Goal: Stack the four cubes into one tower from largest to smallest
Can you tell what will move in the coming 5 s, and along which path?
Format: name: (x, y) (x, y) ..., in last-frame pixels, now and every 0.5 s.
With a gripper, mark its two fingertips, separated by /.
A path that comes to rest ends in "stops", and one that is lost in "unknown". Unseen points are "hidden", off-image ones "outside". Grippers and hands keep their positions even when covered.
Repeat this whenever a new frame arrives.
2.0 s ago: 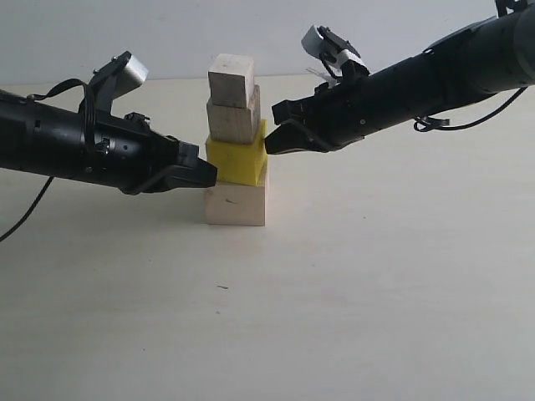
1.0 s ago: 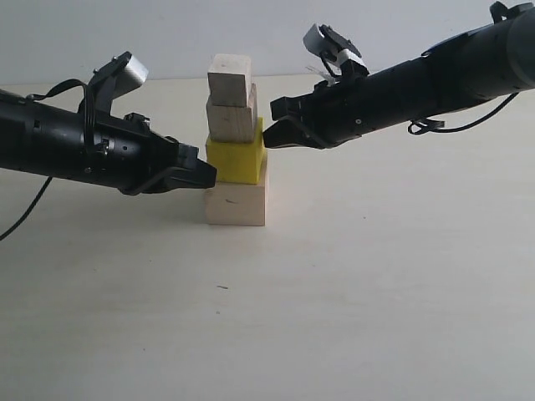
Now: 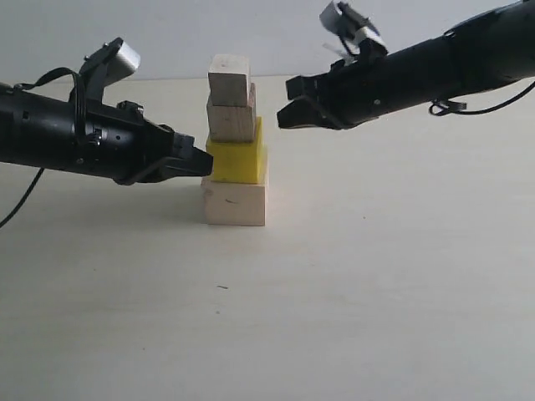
robot's left gripper: (213, 167)/(213, 167) (152, 143)/(152, 143) (154, 174)/(155, 174) (159, 177)/(160, 177) (158, 176)/(159, 176) (157, 176)/(158, 176) (157, 176)/(158, 176) (133, 135)/(133, 135) (35, 7)/(36, 7) outside outside
robot's right gripper: (279, 121)/(279, 121) (339, 114)/(339, 114) (308, 163)/(309, 163) (288, 145)/(288, 145) (280, 151)/(281, 151) (273, 154)/(273, 154) (269, 158)/(269, 158) (347, 92)/(347, 92) outside outside outside

